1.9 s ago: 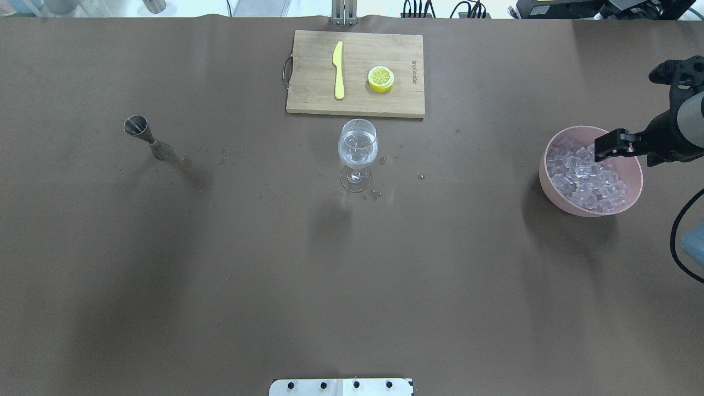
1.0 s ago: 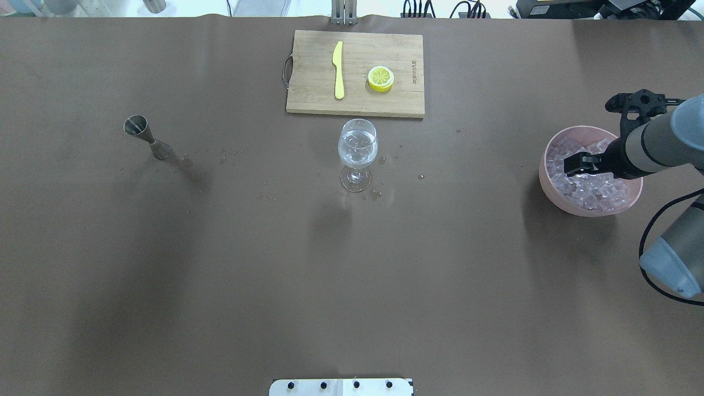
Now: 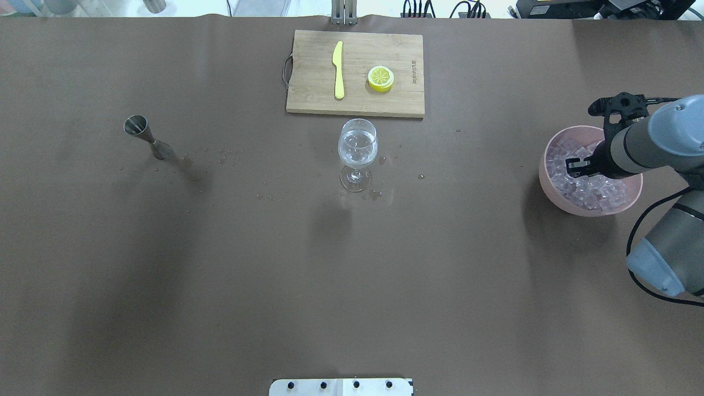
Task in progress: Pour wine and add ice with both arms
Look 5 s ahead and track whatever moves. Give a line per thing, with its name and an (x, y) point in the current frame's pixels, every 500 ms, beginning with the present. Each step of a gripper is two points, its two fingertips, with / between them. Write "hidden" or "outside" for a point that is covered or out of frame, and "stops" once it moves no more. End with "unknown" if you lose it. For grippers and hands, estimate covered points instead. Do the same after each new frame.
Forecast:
clear ice cube: (573, 175) (545, 150) (500, 121) (417, 126) (354, 130) (349, 133) (349, 133) (356, 145) stops
robot's right gripper: (573, 173)/(587, 172) (568, 162)/(579, 161) (500, 120)/(511, 119) (406, 123)/(418, 124) (363, 130)/(375, 132) (353, 129)/(365, 131) (351, 123)/(364, 125) (342, 118)/(376, 124) (347, 108)/(395, 115) (432, 95)/(478, 99) (558, 111)/(604, 104)

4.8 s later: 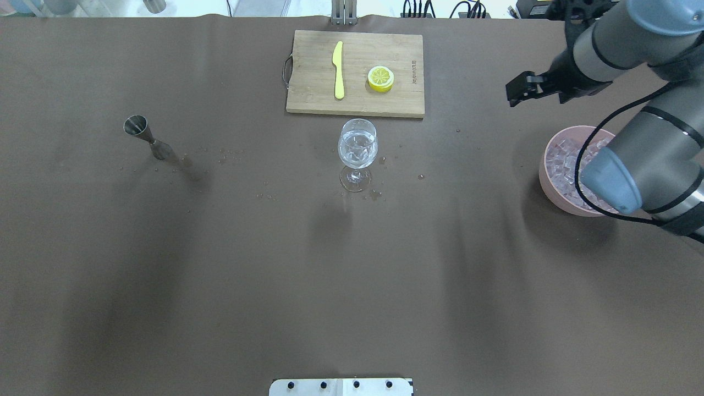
robot's right gripper: (513, 103)/(558, 99) (629, 130)/(675, 120) outside outside outside outside outside outside outside outside outside

